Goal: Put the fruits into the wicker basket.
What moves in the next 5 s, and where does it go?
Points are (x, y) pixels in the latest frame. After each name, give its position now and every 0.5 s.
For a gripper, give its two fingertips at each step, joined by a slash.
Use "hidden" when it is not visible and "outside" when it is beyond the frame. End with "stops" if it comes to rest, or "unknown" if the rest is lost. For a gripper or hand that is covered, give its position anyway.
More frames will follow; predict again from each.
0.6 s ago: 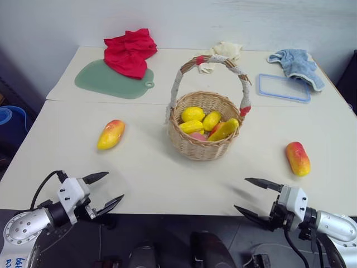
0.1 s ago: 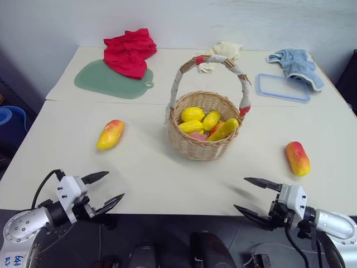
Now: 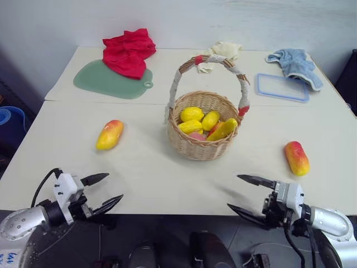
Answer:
yellow-orange mango: (110, 135) (110, 135) (110, 135) (118, 129) (148, 116) (205, 113) stops
red-yellow mango: (298, 159) (298, 159) (298, 159) (298, 159) (298, 159) (298, 159) (298, 159) (298, 159) (299, 158) (302, 158) (266, 141)
left gripper: (109, 174)/(124, 195) (112, 154)/(122, 167) (114, 134)/(120, 139) (124, 124)/(131, 130) (152, 110)/(159, 123) (203, 106)/(210, 123) (168, 109)/(171, 141) (143, 132)/(147, 159) (158, 134)/(162, 164) stops
right gripper: (237, 176)/(227, 204) (231, 163)/(218, 192) (225, 151)/(210, 181) (232, 145)/(213, 174) (248, 141)/(225, 166) (260, 156)/(235, 177) (306, 193)/(278, 204) (342, 213)/(322, 201) (328, 137)/(305, 145) (295, 159)/(288, 163) (264, 143)/(257, 150)

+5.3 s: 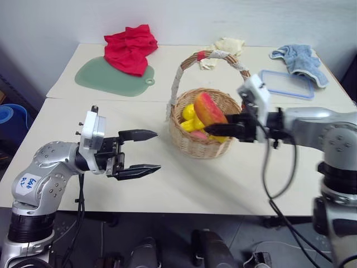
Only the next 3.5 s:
yellow-orange mango: (205, 116) (205, 116) (205, 116) (205, 116) (241, 106) (318, 115) (325, 125) (325, 125)
red-yellow mango: (212, 117) (201, 121) (189, 124) (188, 125) (218, 109) (290, 106) (303, 114) (303, 114)
wicker basket: (206, 114) (206, 114) (206, 114) (206, 114) (241, 102) (313, 111) (319, 122) (319, 122)
left gripper: (158, 134)/(161, 166) (154, 132)/(159, 163) (149, 131)/(157, 160) (150, 130)/(158, 159) (155, 131)/(162, 160) (169, 132)/(171, 161) (171, 132)/(172, 162) (158, 142)/(161, 170)
right gripper: (212, 118)/(204, 130) (230, 108)/(221, 124) (249, 99)/(238, 119) (233, 100)/(229, 109) (267, 93)/(266, 98) (338, 107)/(338, 111) (351, 136)/(345, 140) (356, 187)/(331, 194)

